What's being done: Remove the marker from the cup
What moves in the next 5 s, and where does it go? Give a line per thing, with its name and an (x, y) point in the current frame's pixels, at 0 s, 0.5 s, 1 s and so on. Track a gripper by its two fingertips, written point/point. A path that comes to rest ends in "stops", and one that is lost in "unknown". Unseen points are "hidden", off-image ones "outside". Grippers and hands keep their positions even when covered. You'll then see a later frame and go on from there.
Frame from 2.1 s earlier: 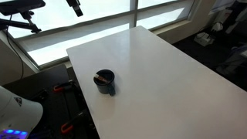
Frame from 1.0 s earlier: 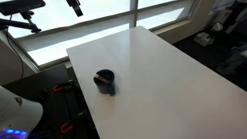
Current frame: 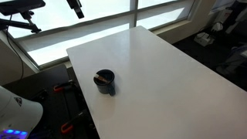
gripper: (83, 17)/(80, 7) (96, 33)/(96, 22) (98, 58)/(100, 46) (97, 70)/(99, 58) (99, 71)/(101, 59) (98, 77)/(100, 65) (99, 82)/(101, 74) (100, 82)/(100, 78) (99, 85)/(101, 75) (102, 80)/(103, 68) (103, 73)/(105, 61)

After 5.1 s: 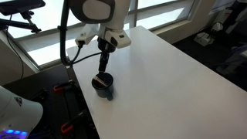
dark teal mug: (103, 86) (102, 87) (98, 90) (98, 89) (100, 86) stops
marker with white end: (101, 82) (100, 83) (96, 87) (99, 82) (101, 82) (100, 84) stops
gripper: (102, 73)/(104, 62) (96, 86)/(100, 74) (94, 91)/(99, 79) (99, 85)/(103, 74) (104, 79)/(107, 69) (105, 78)/(108, 68) (104, 72)/(107, 62) (93, 68)/(97, 59) (93, 72)/(97, 62) (94, 78)/(98, 68) (94, 78)/(98, 68)

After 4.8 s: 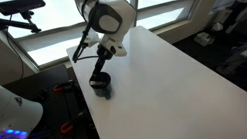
gripper: (94, 78)/(98, 68) (97, 75)/(100, 66) (100, 66)/(102, 58) (95, 66)/(98, 58) (93, 66)/(96, 58) (91, 66)/(95, 57) (90, 83)/(91, 72) (90, 99)/(88, 85) (92, 96)/(90, 83) (96, 81)/(93, 69) (96, 81)/(94, 70)

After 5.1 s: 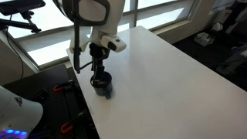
gripper: (96, 83)/(94, 71) (96, 89)/(93, 76) (95, 89)/(93, 77) (94, 87)/(93, 82) (91, 84)/(91, 84) (90, 83)/(90, 82) (87, 74)/(85, 67) (97, 68)/(93, 58) (96, 76)/(93, 65) (97, 80)/(91, 70) (102, 84)/(92, 77)

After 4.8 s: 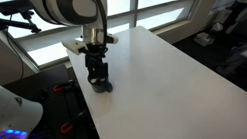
dark teal mug: (99, 81) (99, 81) (100, 83) (100, 86) (99, 90) (99, 90) (100, 87) stops
marker with white end: (98, 80) (98, 80) (98, 83) (98, 85) (98, 89) (98, 89) (99, 86) stops
gripper: (101, 84)/(92, 77) (103, 83)/(92, 77) (103, 81)/(90, 75) (103, 88)/(87, 83) (104, 97)/(86, 91) (105, 91)/(87, 87) (104, 83)/(86, 79) (102, 82)/(84, 78) (105, 81)/(88, 78) (106, 81)/(89, 78) (106, 79)/(89, 76)

